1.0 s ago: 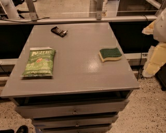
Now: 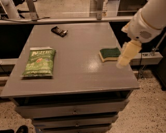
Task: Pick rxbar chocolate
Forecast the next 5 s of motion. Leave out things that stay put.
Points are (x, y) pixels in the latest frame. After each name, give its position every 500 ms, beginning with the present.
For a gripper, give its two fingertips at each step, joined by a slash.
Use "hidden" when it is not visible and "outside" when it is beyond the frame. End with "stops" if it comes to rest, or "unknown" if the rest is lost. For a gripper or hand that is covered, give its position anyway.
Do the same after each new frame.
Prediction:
robot gripper: (119, 66)/(122, 30) (104, 60)/(111, 27) (89, 53)/(100, 25) (77, 47)/(90, 23) (71, 41)/(85, 22) (66, 36)/(80, 21) (61, 35)/(75, 22) (58, 35)/(71, 23) (56, 38)/(68, 25) (56, 37)/(66, 27) (58, 35)/(63, 29)

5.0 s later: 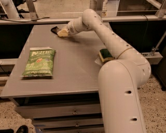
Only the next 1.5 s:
black chocolate rxbar: (59, 31) (60, 31) (62, 29) (63, 28)
robot gripper: (58, 35)/(63, 29) (59, 33)/(63, 29) (62, 30)/(64, 26) (64, 27)/(66, 24)

